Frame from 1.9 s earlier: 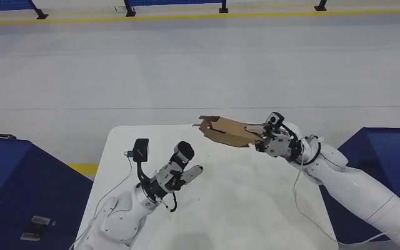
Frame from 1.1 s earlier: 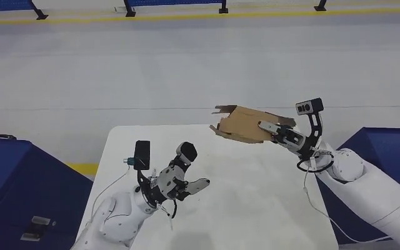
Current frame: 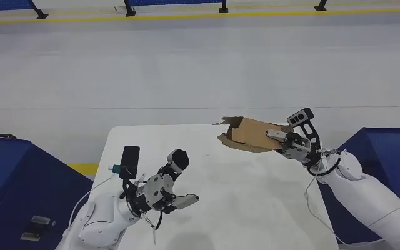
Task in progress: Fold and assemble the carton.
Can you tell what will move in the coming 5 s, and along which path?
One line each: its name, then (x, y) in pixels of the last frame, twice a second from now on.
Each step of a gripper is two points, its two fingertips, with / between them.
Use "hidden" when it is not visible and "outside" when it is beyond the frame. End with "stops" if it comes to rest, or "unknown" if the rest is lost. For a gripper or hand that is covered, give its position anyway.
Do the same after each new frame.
brown cardboard carton: (255, 134) (252, 167) (251, 171) (254, 172) (256, 173) (257, 173) (258, 174) (258, 177) (257, 179) (258, 178) (261, 174)
robot's left gripper: (189, 154)/(197, 203) (196, 163)/(205, 223) (206, 159)/(219, 212) (226, 174)/(234, 235) (205, 157)/(217, 225) (206, 158)/(219, 225) (223, 170)/(232, 239) (238, 178)/(245, 248) (246, 188)/outside (247, 185)/outside (243, 186)/outside
robot's right gripper: (265, 131)/(265, 132) (264, 163)/(263, 163) (263, 168)/(263, 168) (267, 169)/(267, 169) (276, 165)/(276, 166) (272, 158)/(272, 158) (270, 165)/(270, 165) (270, 167)/(269, 167) (266, 170)/(265, 170) (267, 167)/(267, 168) (271, 159)/(270, 159)

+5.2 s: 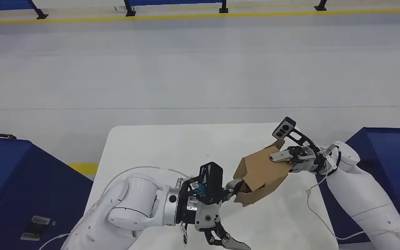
brown cardboard carton: (262, 172) (269, 162) (270, 161) (269, 166) (267, 171) (266, 176) (266, 164) (265, 155) (262, 153) (257, 152) (251, 152)
robot's left gripper: (247, 188)/outside (239, 175)/(243, 247) (215, 148)/(231, 205) (223, 150)/(241, 206) (233, 149)/(253, 203) (239, 148)/(259, 200) (216, 134)/(235, 177) (207, 136)/(209, 164) (208, 140)/(223, 139) (214, 151)/(230, 161) (214, 153)/(222, 173)
robot's right gripper: (270, 158)/(269, 159) (279, 145)/(279, 145) (281, 142)/(281, 143) (279, 147)/(279, 147) (276, 154)/(276, 155) (273, 161)/(273, 161) (282, 150)/(281, 151) (278, 148)/(278, 148) (273, 150)/(273, 150) (271, 148)/(271, 148) (259, 153)/(258, 153)

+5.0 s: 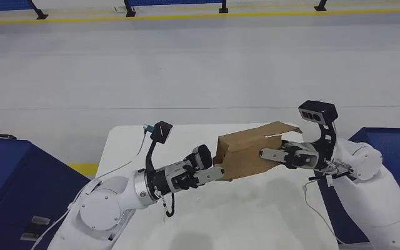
brown cardboard carton: (251, 152) (250, 152) (250, 156) (250, 158) (249, 159) (248, 159) (248, 159) (248, 160) (249, 161) (253, 154) (260, 138)
robot's left gripper: (214, 153)/(222, 173) (207, 148)/(216, 171) (202, 152)/(225, 173) (220, 157)/(233, 167) (217, 160)/(229, 171) (210, 157)/(221, 171) (211, 162)/(223, 175) (219, 165)/(230, 176) (220, 163)/(231, 173) (214, 156)/(226, 168) (186, 135)/(204, 178)
robot's right gripper: (259, 153)/(258, 153) (259, 151)/(258, 151) (259, 157)/(259, 157) (258, 159)/(258, 159) (258, 158)/(258, 157) (258, 157)/(258, 157) (258, 158)/(258, 157) (257, 160)/(256, 160) (257, 161)/(256, 161) (260, 150)/(260, 150) (283, 127)/(282, 127)

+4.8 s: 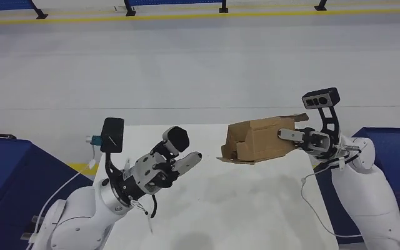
brown cardboard carton: (259, 140) (260, 135) (259, 141) (257, 148) (257, 149) (258, 151) (255, 156) (256, 156) (254, 155) (251, 156) (248, 159)
robot's left gripper: (188, 133)/(201, 160) (207, 152)/(226, 200) (229, 153)/(242, 224) (235, 155)/(244, 225) (233, 151)/(241, 216) (224, 156)/(237, 240) (231, 158)/(238, 240) (231, 163)/outside (238, 178)/outside (244, 179)/outside (247, 179)/outside
robot's right gripper: (277, 133)/(277, 133) (282, 124)/(282, 124) (276, 132)/(276, 132) (272, 139)/(271, 139) (273, 140)/(272, 140) (276, 141)/(275, 141) (271, 147)/(270, 147) (271, 146)/(270, 146) (269, 145)/(268, 145) (267, 147)/(266, 147) (263, 149)/(263, 149)

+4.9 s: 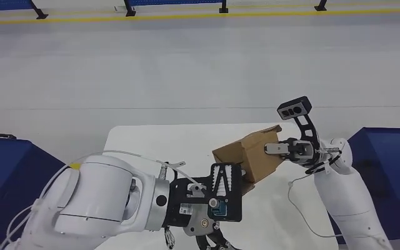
brown cardboard carton: (248, 159) (249, 160) (252, 157) (258, 146) (259, 142) (260, 139) (259, 134) (259, 134) (259, 133) (259, 130) (257, 130)
robot's left gripper: (246, 179)/outside (246, 178)/outside (247, 176)/outside (237, 155)/(246, 238) (250, 180)/outside (251, 155)/(261, 240) (260, 201)/outside (256, 163)/(269, 242) (246, 153)/(261, 229) (237, 149)/(254, 222) (229, 141)/(247, 213)
robot's right gripper: (264, 149)/(263, 149) (264, 150)/(263, 150) (267, 148)/(267, 148) (273, 137)/(273, 137) (275, 130)/(275, 130) (276, 129)/(275, 129) (278, 120)/(277, 120) (274, 127)/(274, 127) stops

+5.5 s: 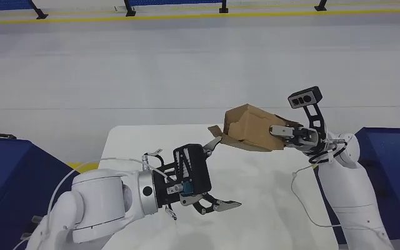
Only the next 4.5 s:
brown cardboard carton: (255, 129) (254, 132) (252, 132) (251, 133) (251, 134) (251, 134) (250, 139) (249, 144) (249, 152) (248, 159)
robot's left gripper: (224, 140)/(242, 212) (227, 146)/(243, 219) (212, 137)/(230, 207) (217, 139)/(235, 210) (227, 147)/(243, 219) (222, 141)/(240, 211) (220, 142)/(236, 212) (229, 149)/(243, 222) (230, 154)/(240, 231) (234, 161)/(240, 242)
robot's right gripper: (269, 129)/(268, 130) (267, 133)/(267, 133) (266, 134)/(266, 134) (266, 132)/(265, 132) (263, 136)/(262, 136) (265, 138)/(264, 138) (261, 144)/(261, 144) (261, 148)/(261, 148) (263, 153)/(262, 153) (261, 159)/(260, 159)

